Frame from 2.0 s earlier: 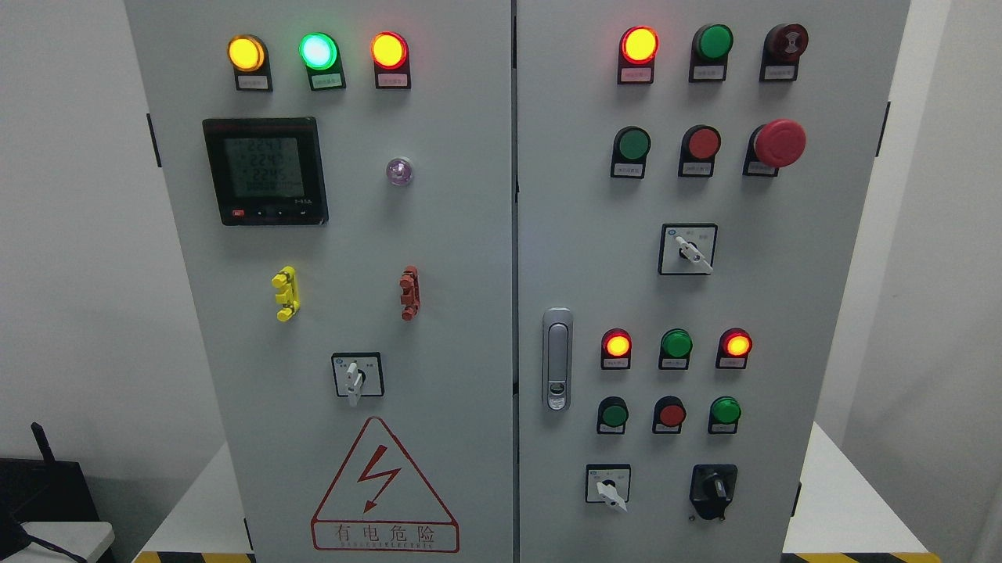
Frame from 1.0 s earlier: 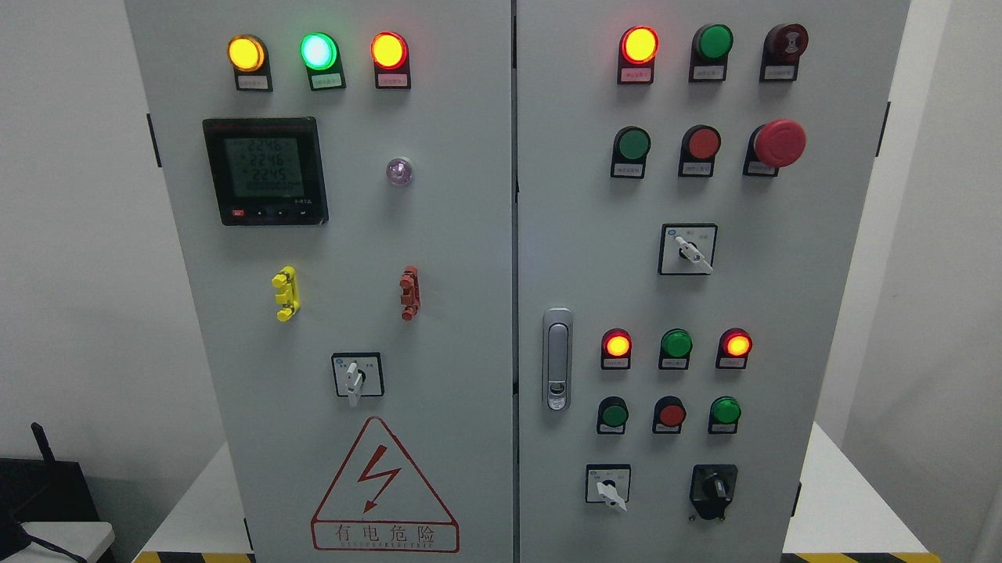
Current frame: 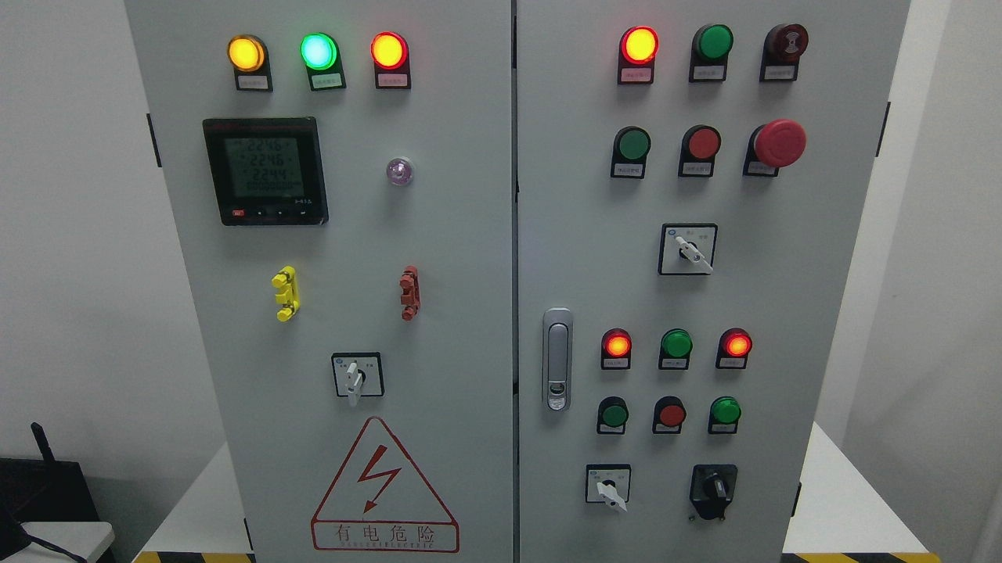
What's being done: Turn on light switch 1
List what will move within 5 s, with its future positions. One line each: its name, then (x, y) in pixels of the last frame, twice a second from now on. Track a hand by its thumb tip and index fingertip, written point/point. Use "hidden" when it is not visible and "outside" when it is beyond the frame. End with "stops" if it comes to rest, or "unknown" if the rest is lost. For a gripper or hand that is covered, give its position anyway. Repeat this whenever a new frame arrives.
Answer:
dark gray robot hand: outside outside outside outside outside (215, 525)/(218, 515) (297, 486)/(283, 483) (334, 467)/(318, 471) (351, 451)/(334, 459) (358, 433)/(341, 442) (362, 420)/(345, 432)

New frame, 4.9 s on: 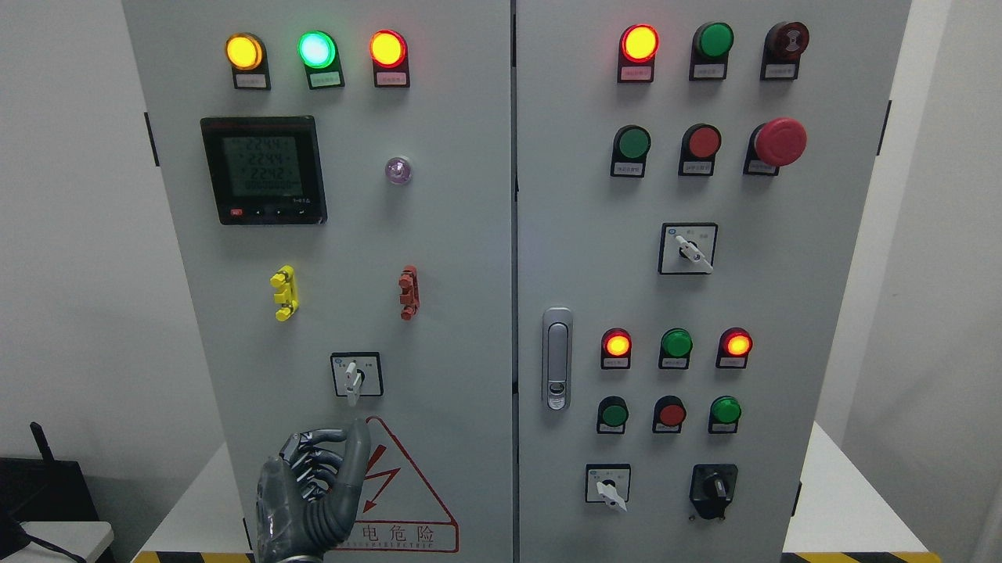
dark gray robot hand: (362, 422)/(344, 435) (366, 408)/(346, 421) (366, 400)/(345, 410) (363, 391)/(344, 401) (362, 384)/(344, 394) (363, 378)/(344, 391) (363, 374)/(344, 390) stops

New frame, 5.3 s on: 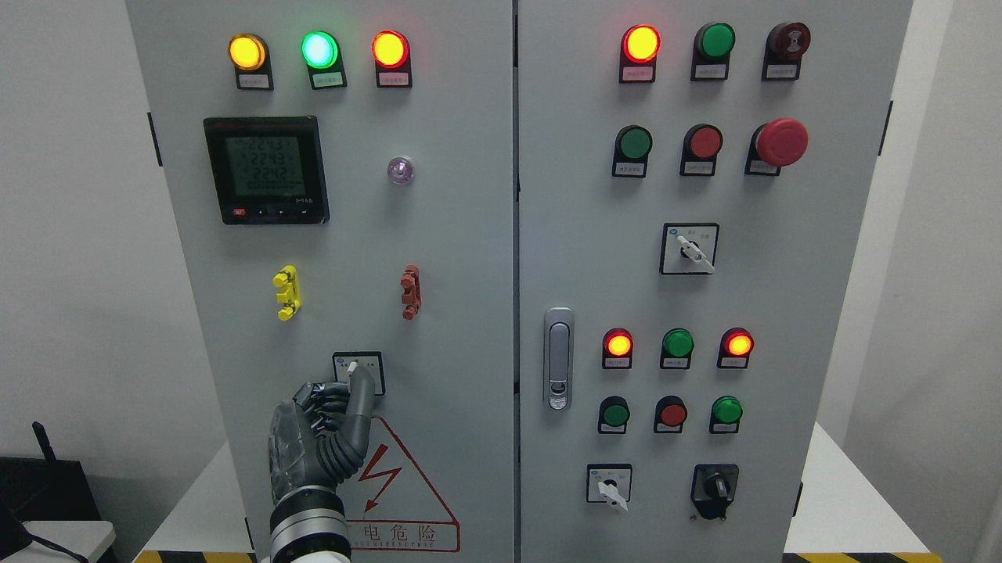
dark gray robot hand: (362, 368)/(346, 388) (360, 367)/(345, 388) (358, 366)/(345, 388) (354, 367)/(342, 388) (347, 368)/(339, 388) (340, 364)/(336, 388) (340, 361)/(336, 387) (340, 358)/(335, 387) (340, 358)/(333, 389) (339, 366)/(329, 396) (337, 374)/(326, 404)

